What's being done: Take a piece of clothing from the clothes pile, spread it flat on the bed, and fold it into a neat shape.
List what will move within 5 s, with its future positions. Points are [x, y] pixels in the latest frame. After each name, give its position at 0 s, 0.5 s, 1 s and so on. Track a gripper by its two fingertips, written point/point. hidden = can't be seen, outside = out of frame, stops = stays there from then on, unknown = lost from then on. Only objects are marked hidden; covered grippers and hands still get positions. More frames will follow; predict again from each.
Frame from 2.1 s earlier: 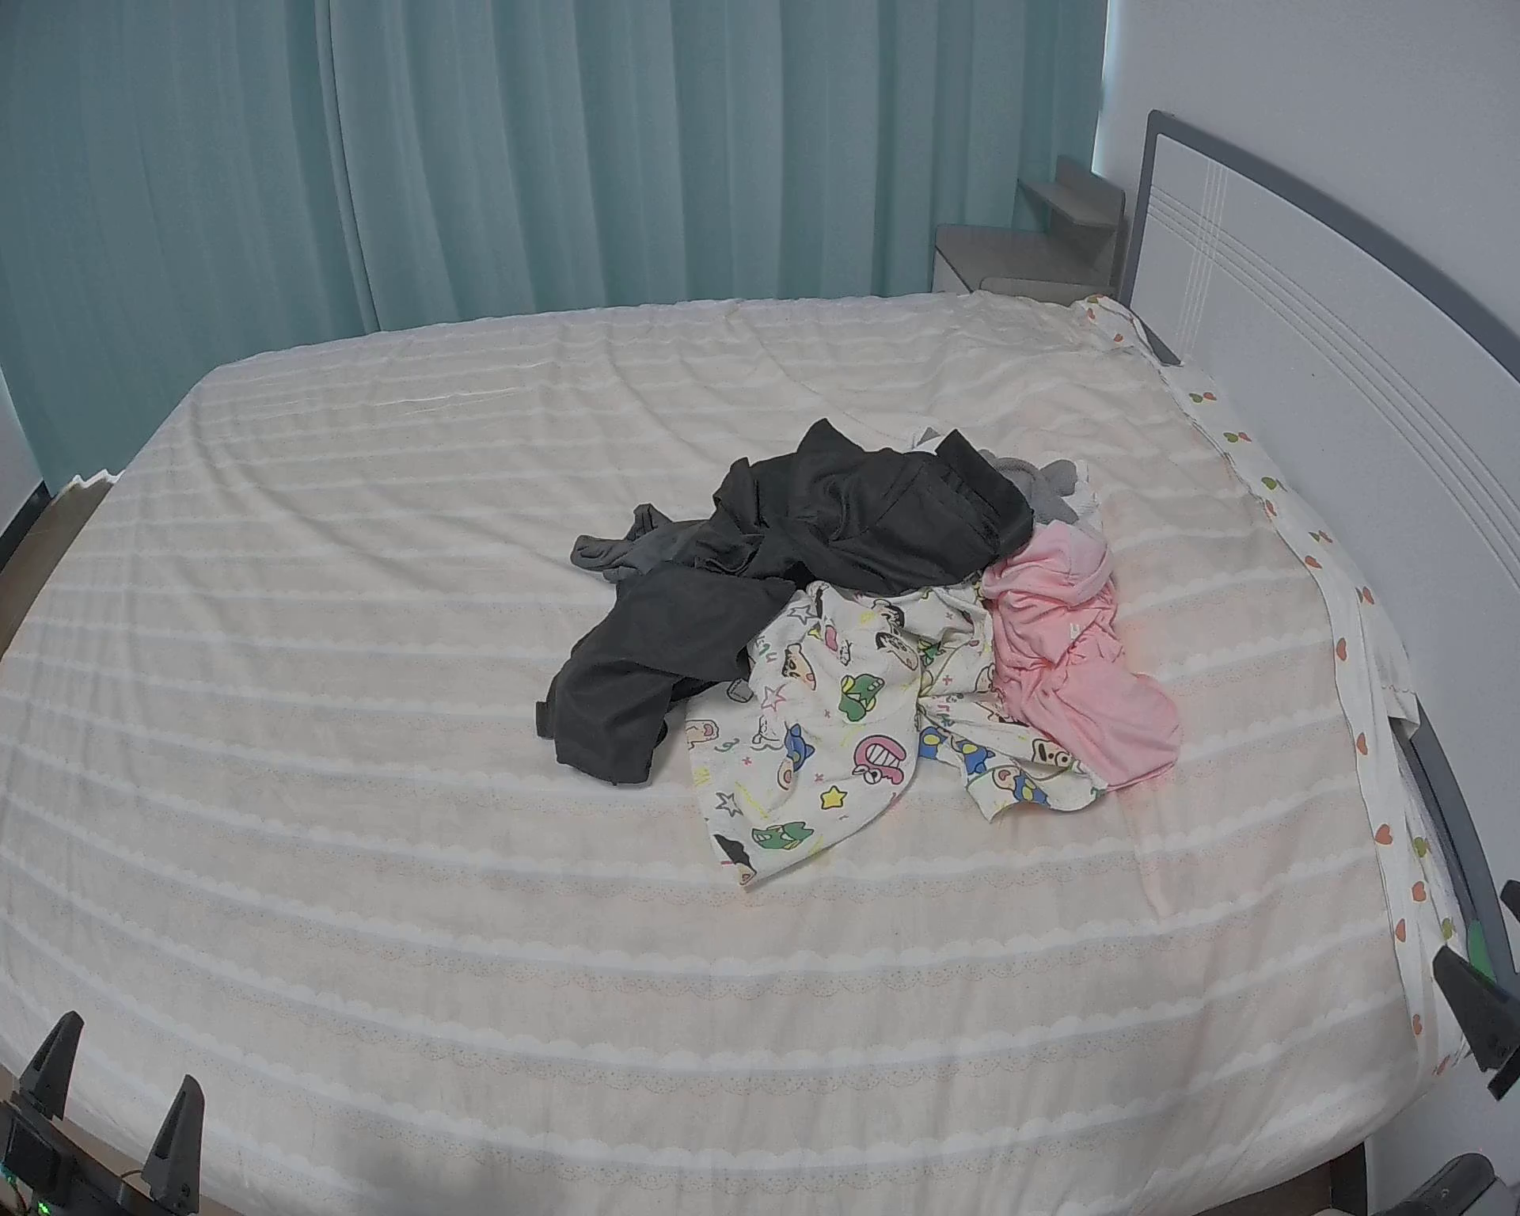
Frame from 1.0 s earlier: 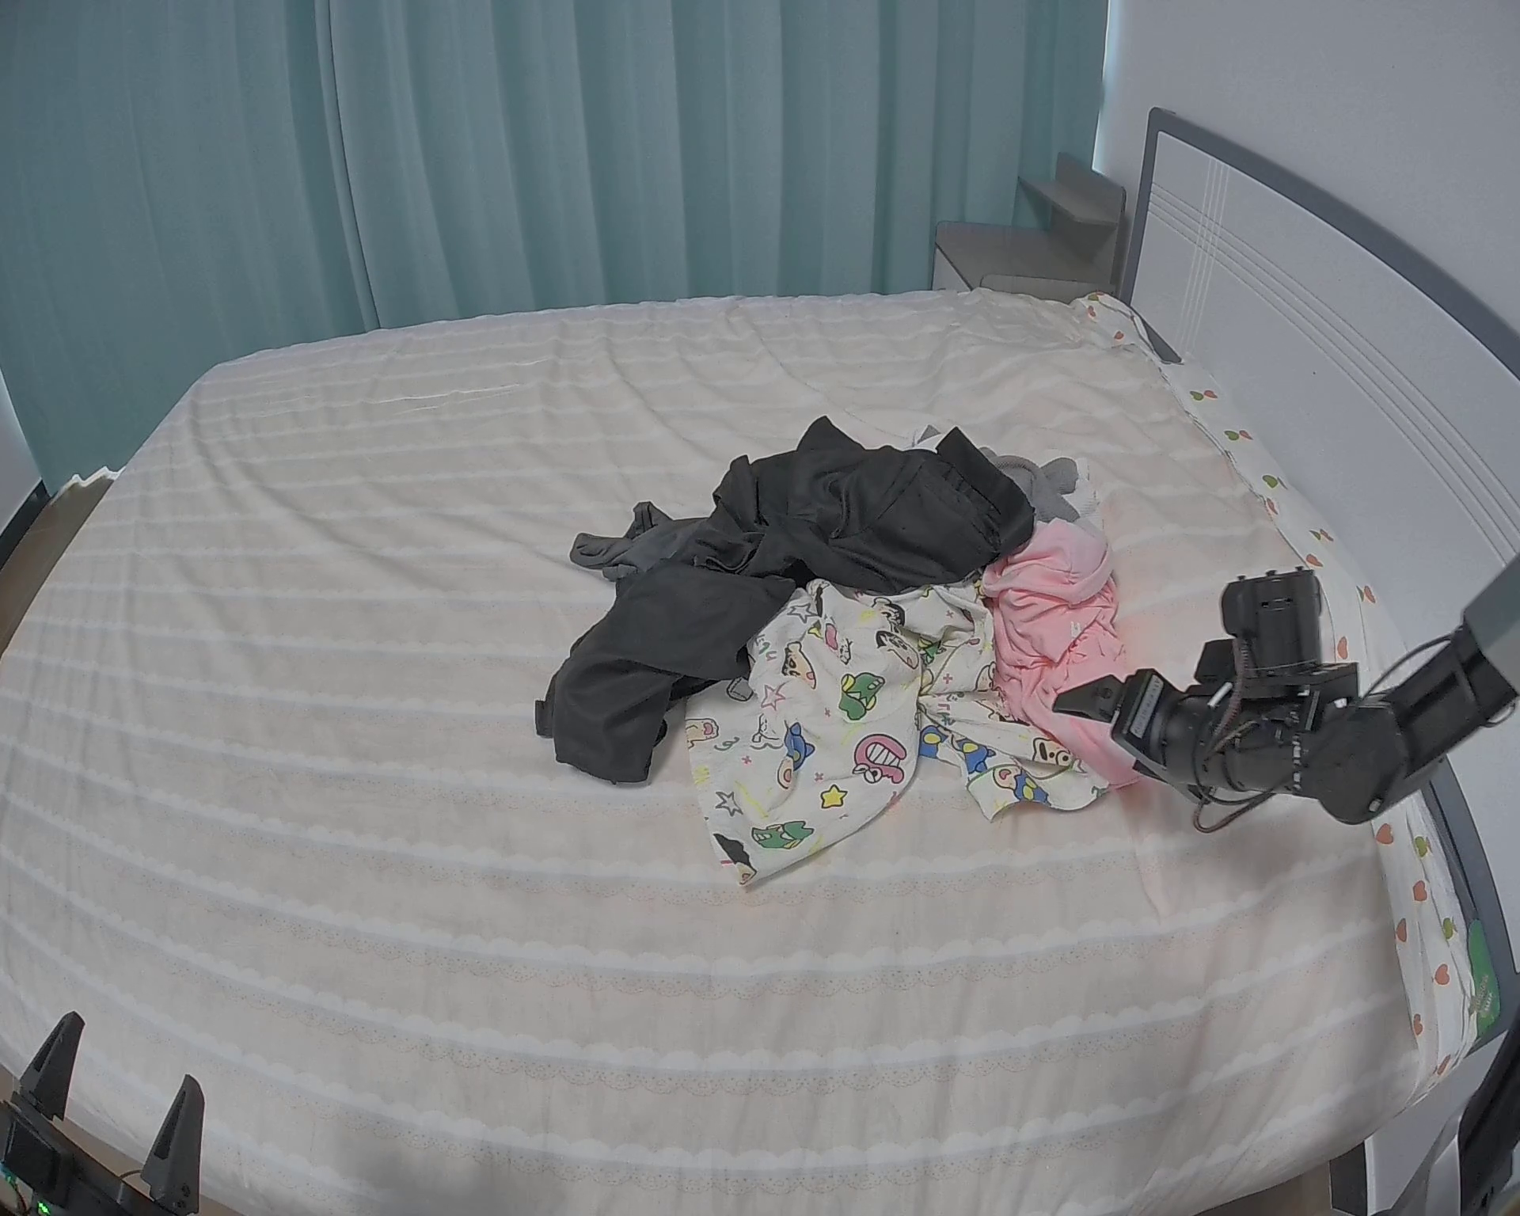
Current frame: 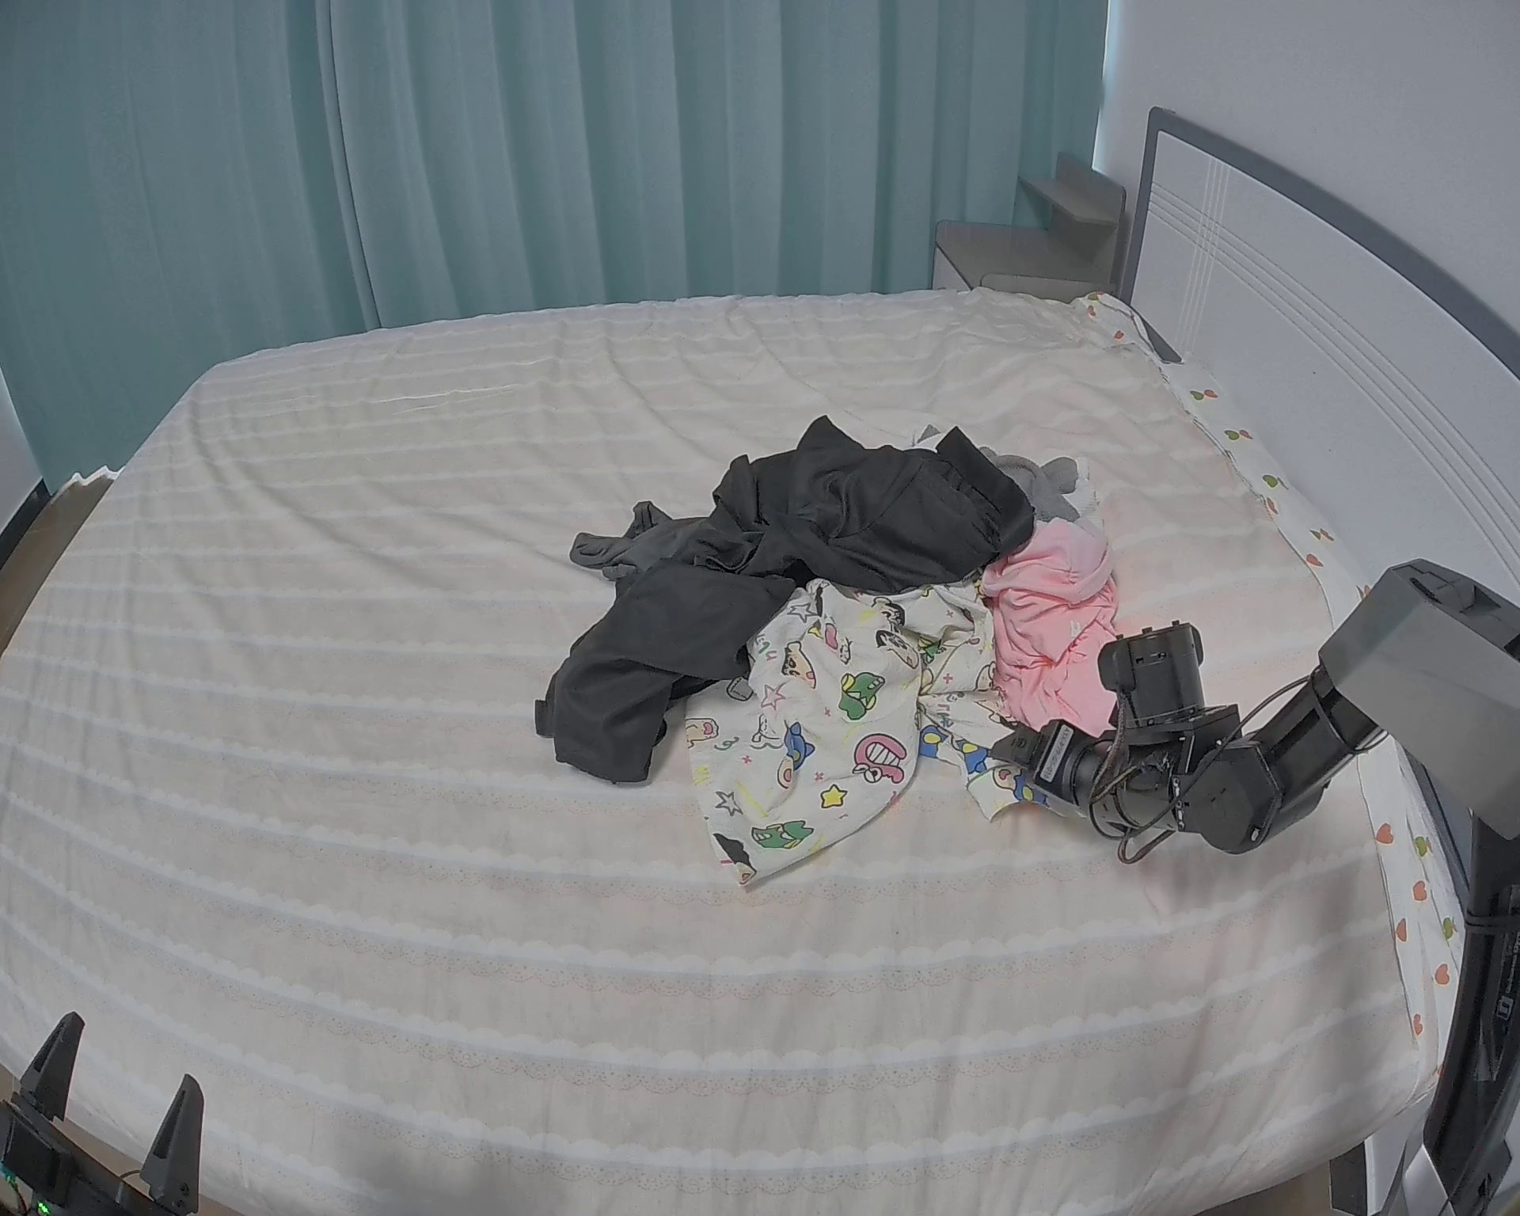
white cartoon-print pajama shirt: [874, 717] [874, 717] [874, 717] [874, 717] [875, 717] [889, 722] [919, 734] [960, 721] [988, 681] [990, 658] [996, 640]
robot's left gripper: [77, 1025]/[183, 1085] [77, 1025]/[183, 1085] [77, 1025]/[184, 1085] [77, 1025]/[184, 1085] [77, 1025]/[184, 1085] [77, 1025]/[184, 1085] [76, 1022]/[189, 1090] outside/[65, 1026] [295, 899]/[373, 1061] [531, 937]/[626, 1071] [629, 884]/[745, 975]
robot's right gripper: [995, 739]/[1080, 787] [981, 733]/[1067, 784] [963, 708]/[1050, 753] [968, 713]/[1006, 726] [987, 720]/[992, 722] [1039, 784]/[1044, 787] [1119, 764]/[1123, 768] [1170, 619]/[1172, 623] [1140, 343]/[1141, 352] [1077, 260]/[1080, 271] [1092, 217]/[1094, 230]

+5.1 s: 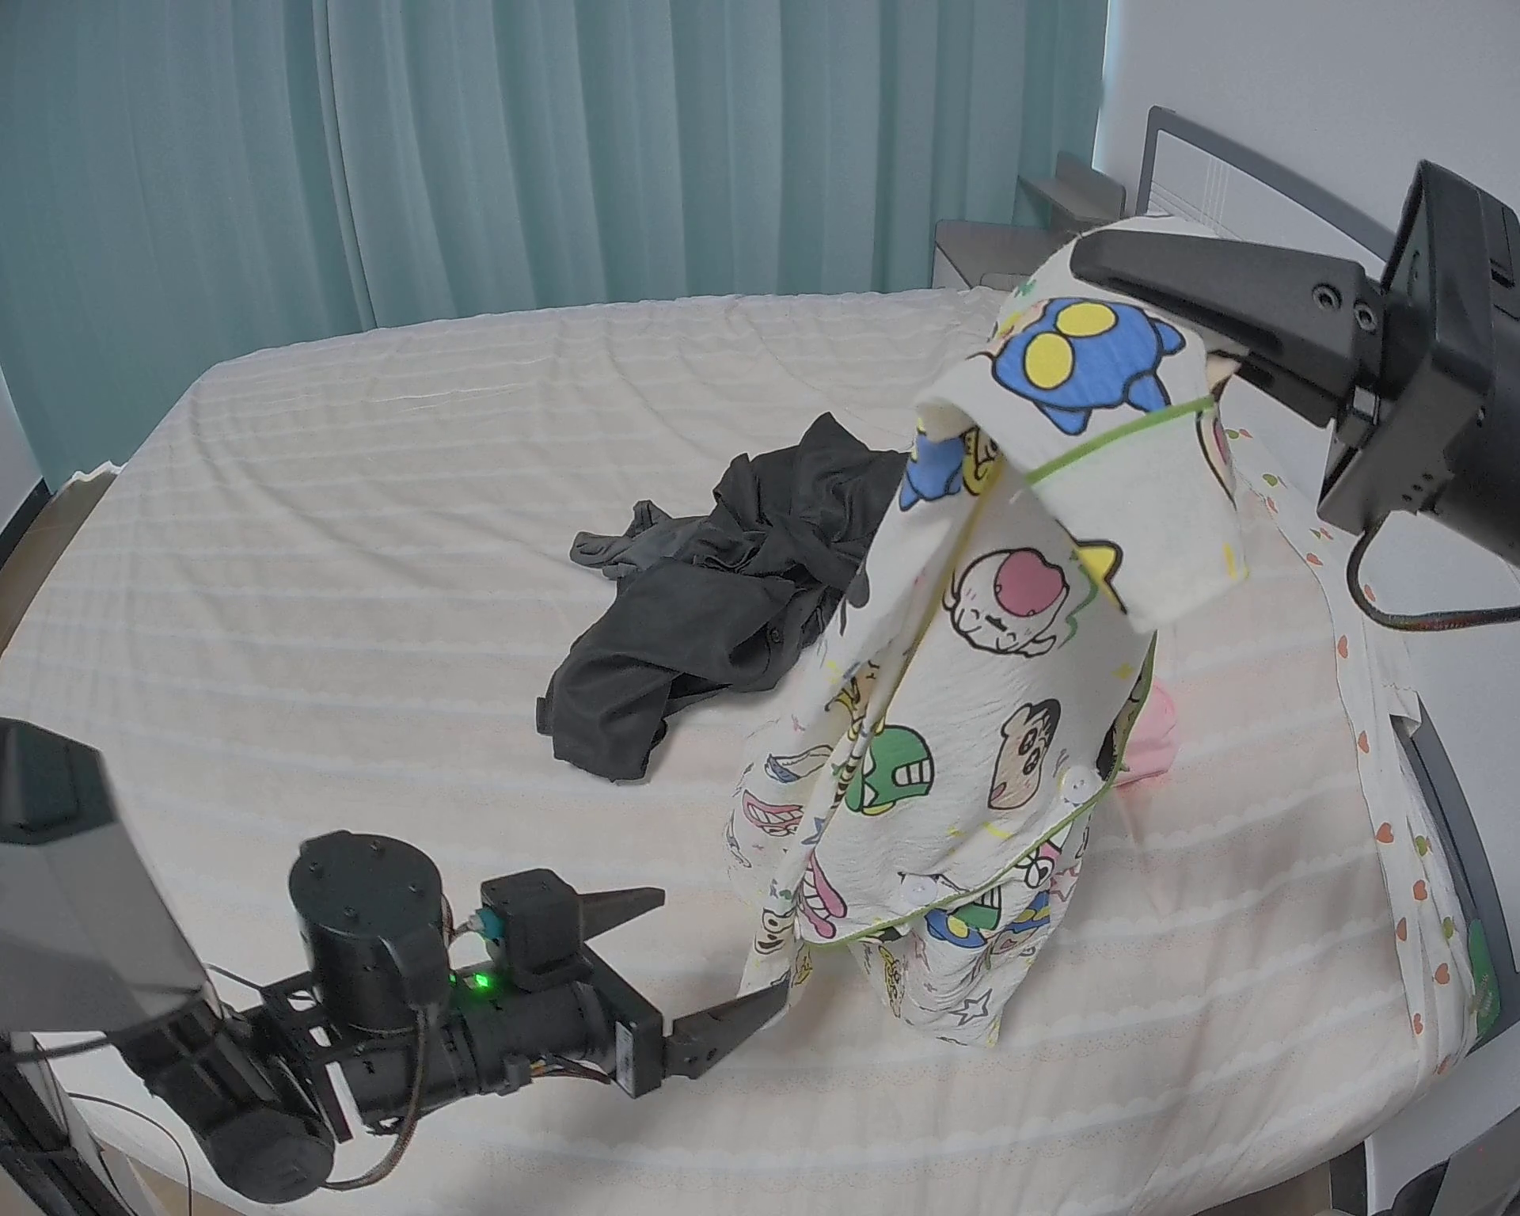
white cartoon-print pajama shirt: [997, 636] [1002, 633] [1019, 643] [1017, 694] [949, 685] [855, 572] [814, 555] [819, 592] [822, 610] [814, 613] [794, 620]
robot's left gripper: [654, 892]/[773, 979] [701, 912]/[825, 978] [762, 956]/[779, 964] [669, 822]/[674, 823] [475, 567]/[479, 565] [256, 235]/[260, 231] [218, 301]/[223, 297] [209, 345]/[213, 341] [202, 364]/[207, 361] [197, 362]/[202, 359] [184, 353]/[188, 350]
robot's right gripper: [1094, 207]/[1096, 220] [1096, 197]/[1098, 210] [1130, 200]/[1132, 211] [1228, 249]/[1229, 259] [1325, 355]/[1326, 363] [1412, 208]/[1412, 215] [1407, 315]/[1407, 322] [1412, 316]/[1411, 323] [1429, 319]/[1428, 325] [1428, 315]/[1427, 322] [1397, 302]/[1395, 309]

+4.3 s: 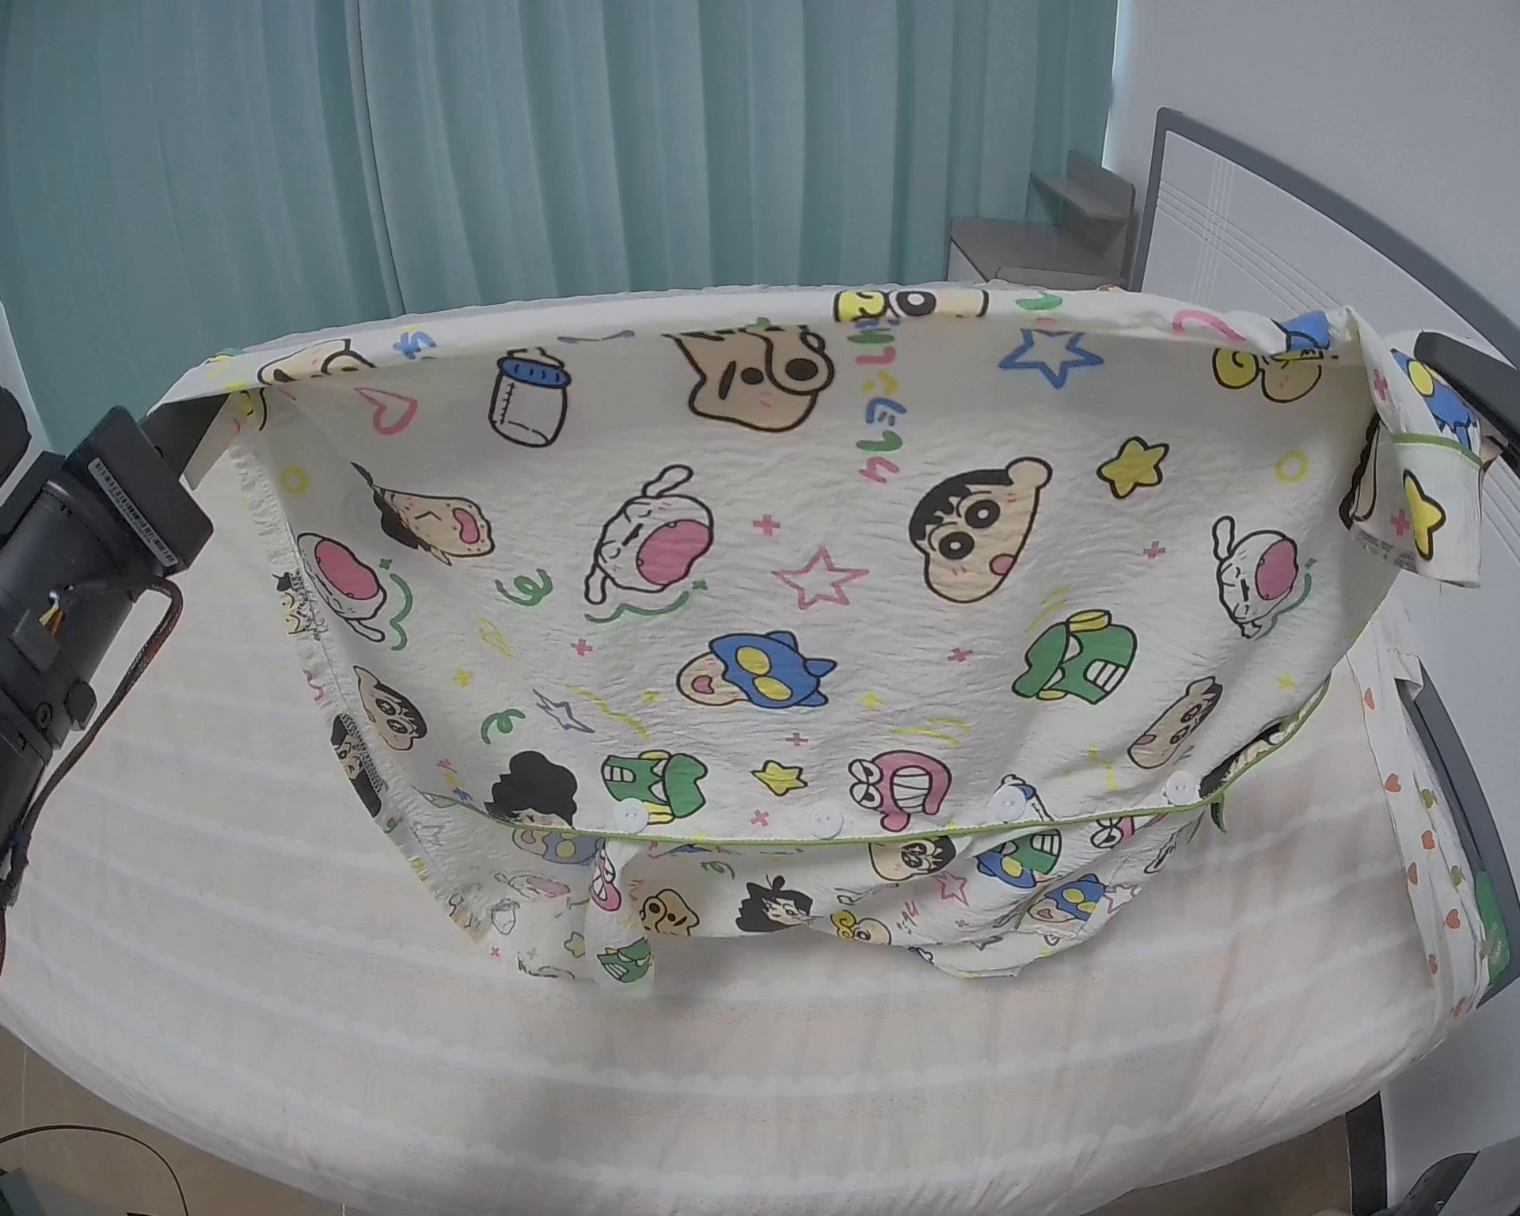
white cartoon-print pajama shirt: [822, 610] [802, 617] [782, 624] [769, 630] [756, 638] [748, 644] [754, 640] [773, 652] [794, 684] [807, 798] [812, 845]
robot's left gripper: [200, 363]/[204, 360] [187, 351]/[191, 348] [178, 352]/[182, 348] [160, 345]/[164, 341] [144, 343]/[148, 340] [141, 352]/[144, 348] [144, 366]/[147, 363] [128, 379]/[131, 376] [97, 438]/[100, 435] [158, 583]/[161, 582] [271, 606]/[275, 605]
robot's right gripper: [1430, 319]/[1428, 326] [1413, 301]/[1411, 308] [1386, 292]/[1385, 299] [1372, 275]/[1371, 283] [1360, 277]/[1358, 285] [1360, 275]/[1358, 283] [1368, 285]/[1367, 293] [1424, 324]/[1421, 330] [1504, 350]/[1499, 355] [1408, 470]/[1405, 474] [1281, 496]/[1282, 500]

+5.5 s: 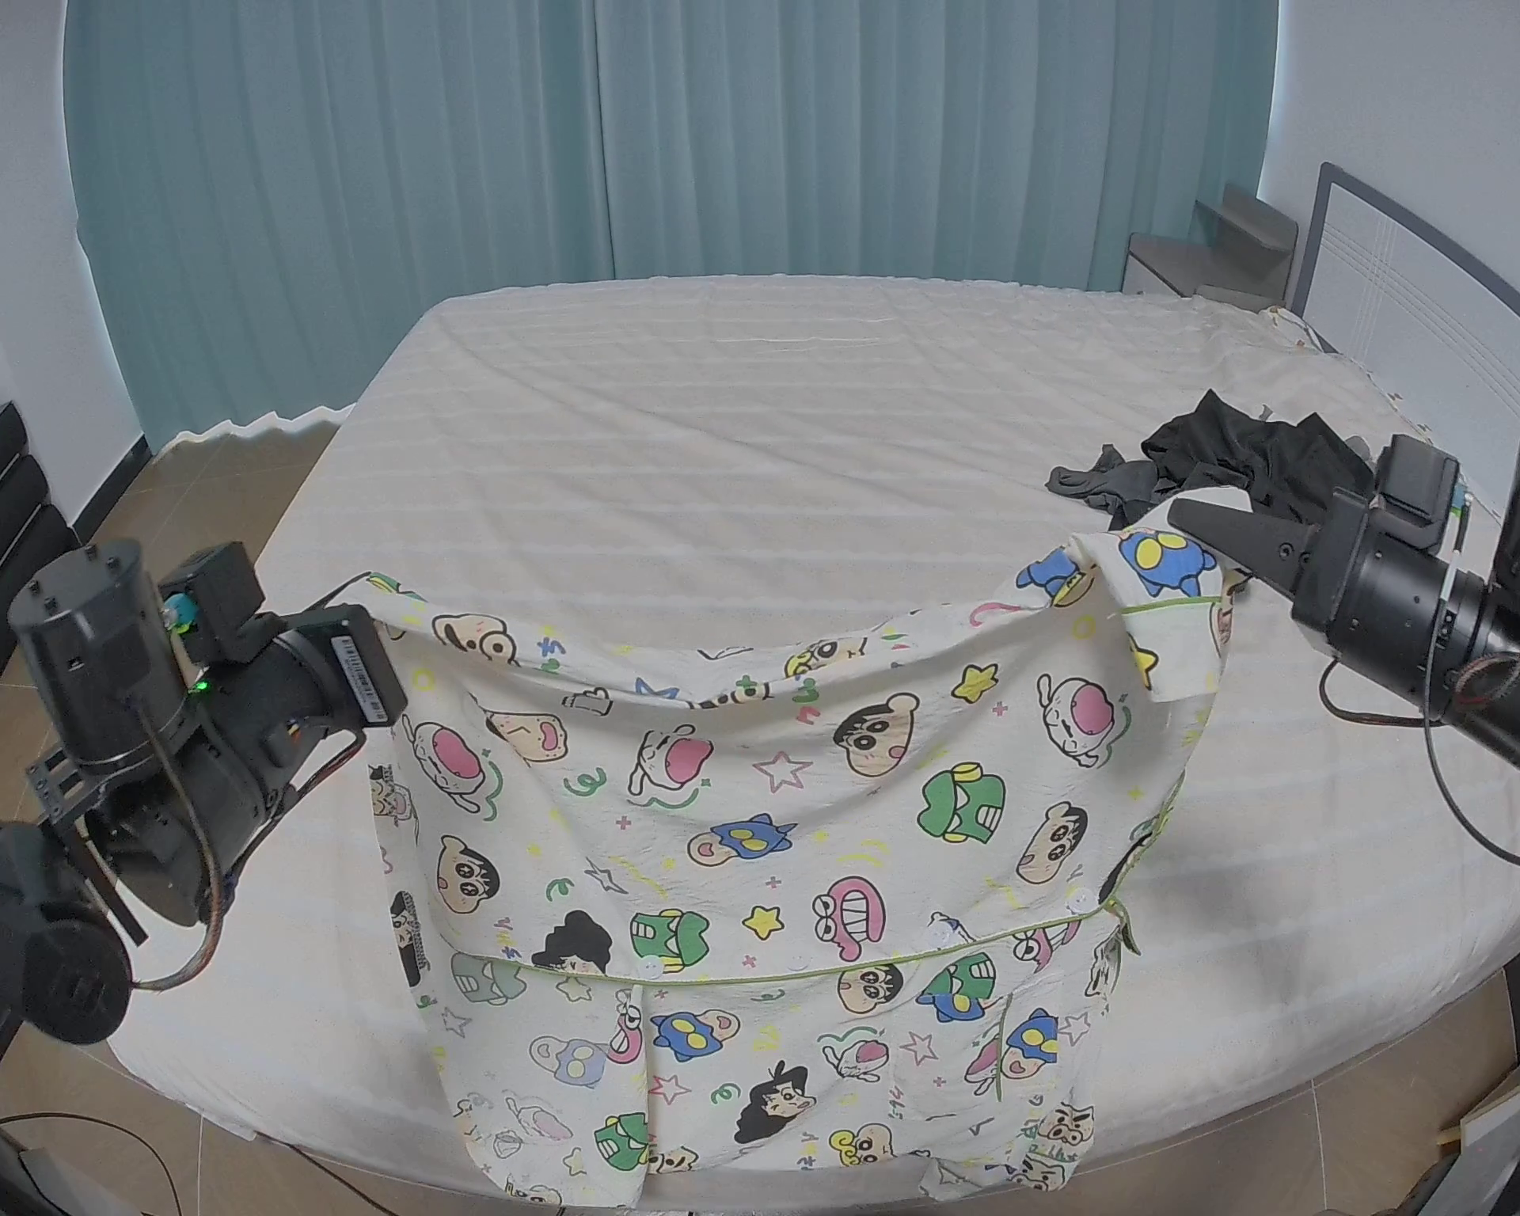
white cartoon-print pajama shirt: [793, 872] [781, 912] [770, 916] [755, 923] stops
robot's left gripper: [358, 582]/[363, 581] [460, 603]/[465, 602] [472, 638]/[476, 637] [456, 648]/[462, 647] [380, 642]/[475, 628] [334, 653]/[433, 629] [415, 880]/[511, 817] [436, 1083]/[511, 1006] [481, 1119]/[565, 1048] [499, 1106]/[585, 1037] [543, 1072]/[555, 1064]
robot's right gripper: [1179, 490]/[1182, 493] [1086, 537]/[1090, 540] [1011, 601]/[1015, 603] [962, 643]/[968, 645] [978, 628]/[1054, 663] [1088, 610]/[1156, 670] [1272, 655]/[1322, 728] [1325, 736]/[1365, 801] stops

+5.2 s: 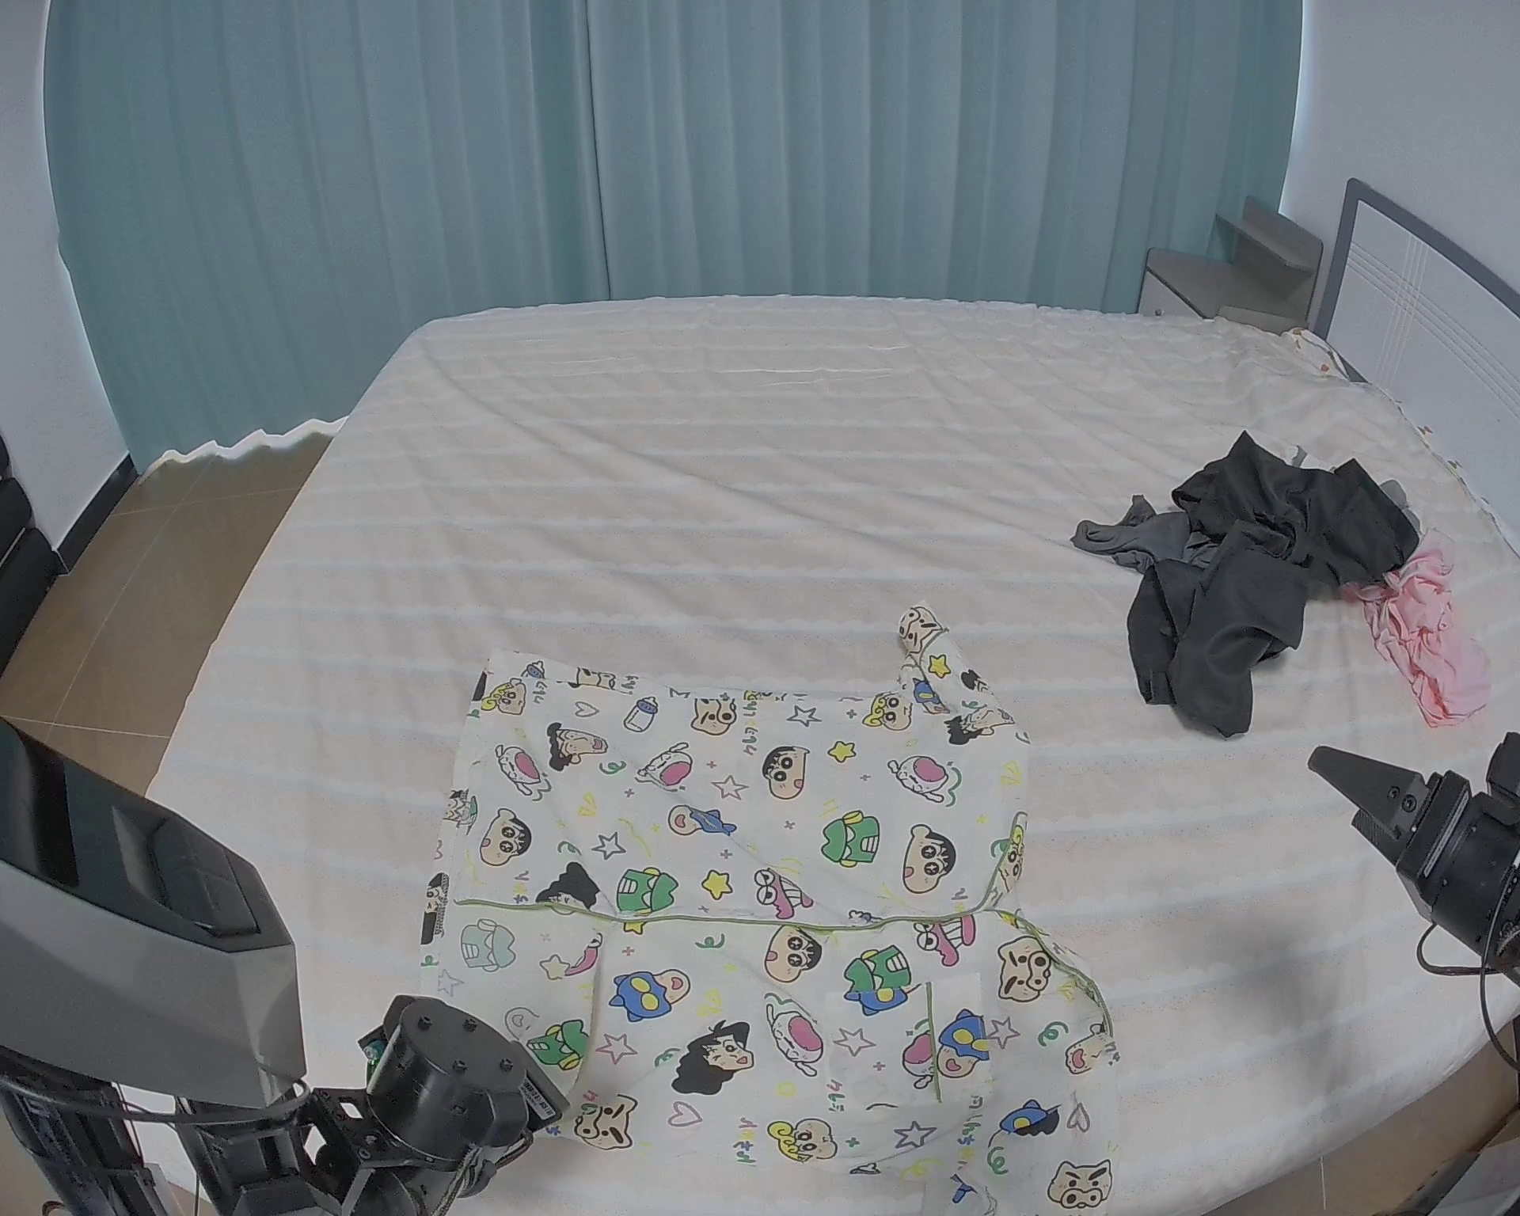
robot's left gripper: [529, 1069]/[534, 1067] [476, 997]/[480, 994] [415, 931]/[419, 929] [387, 924]/[391, 922] [370, 953]/[417, 919] [333, 941]/[410, 876] [377, 965]/[442, 895] stops
robot's right gripper: [1322, 742]/[1361, 803] [1327, 737]/[1365, 799] [1326, 739]/[1362, 800] [1325, 741]/[1361, 802] [1323, 746]/[1359, 806] [1256, 814]/[1299, 862] [1081, 827]/[1158, 871] [1034, 880]/[1115, 921] [1011, 905]/[1107, 924] [943, 937]/[1051, 940] [988, 946]/[994, 946]

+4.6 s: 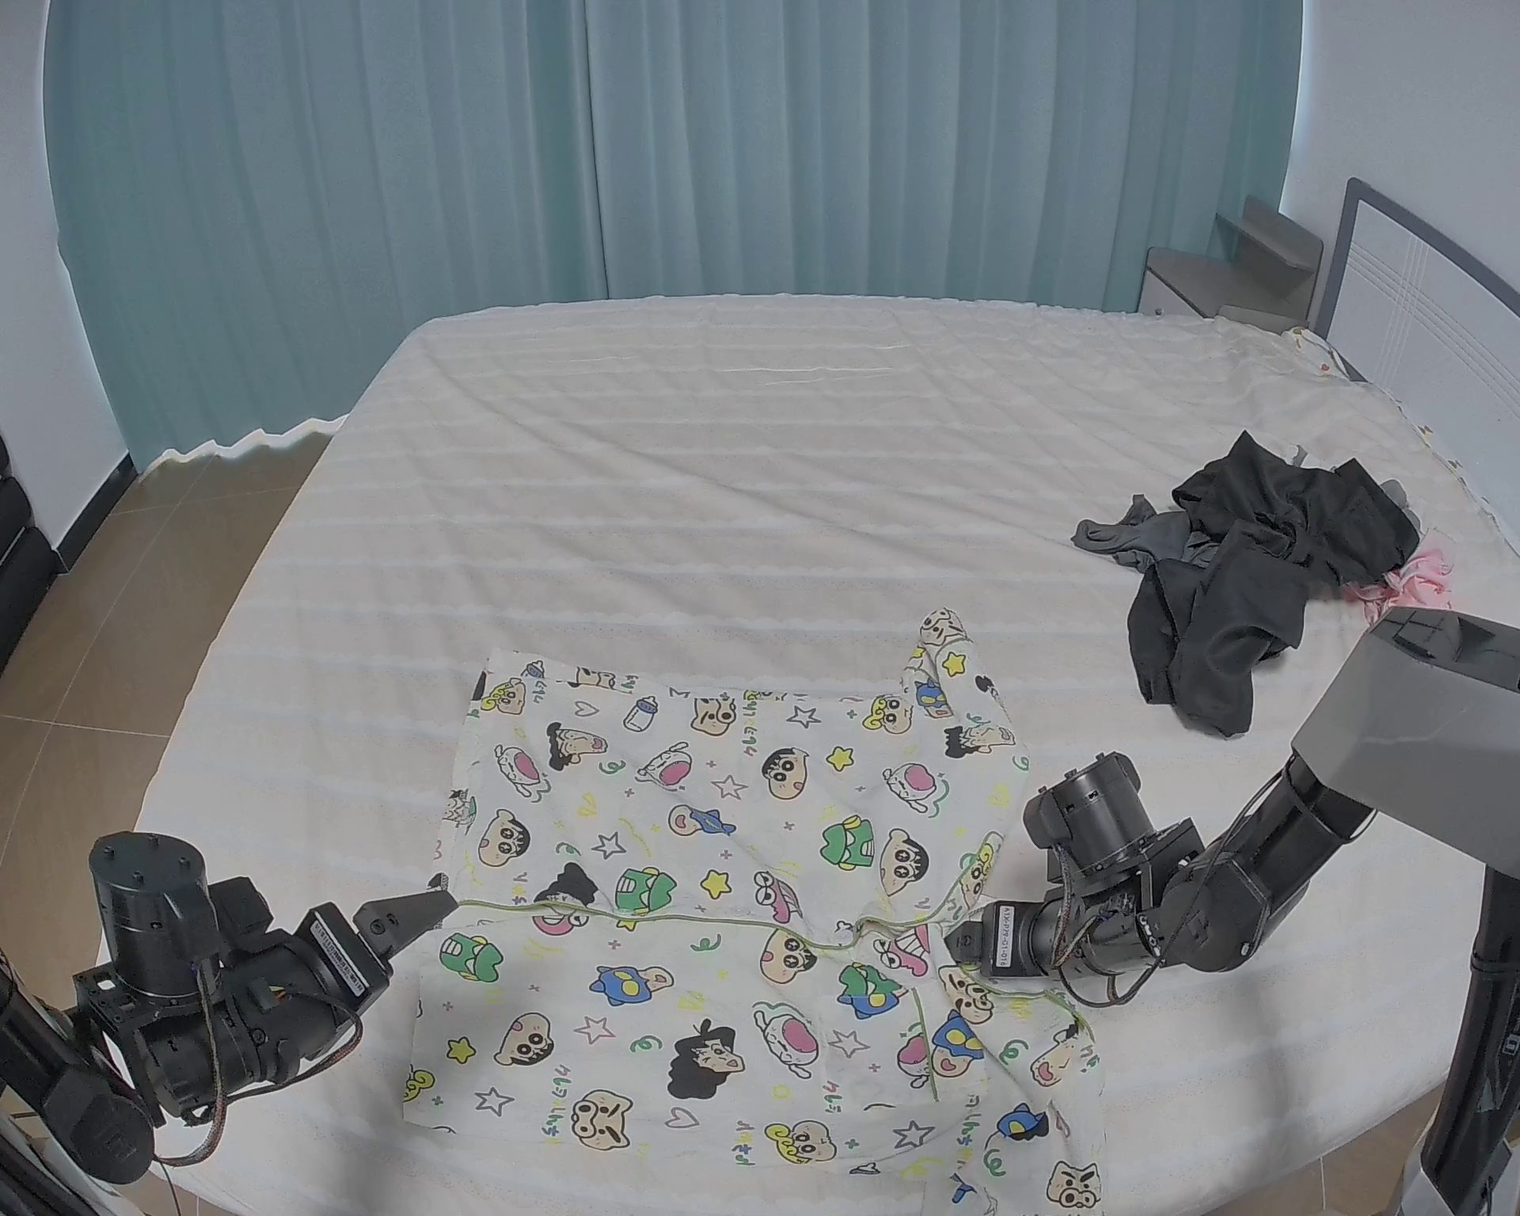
robot's right gripper: [941, 937]/[1045, 941] [990, 943]/[995, 944] [1026, 897]/[1032, 898] [1081, 855]/[1086, 856] [1135, 839]/[1140, 840] [1052, 867]/[1151, 880] [1087, 822]/[1168, 868] [1088, 788]/[1145, 866] [1027, 793]/[1088, 874] [972, 843]/[1043, 917] [1011, 856]/[1088, 920]

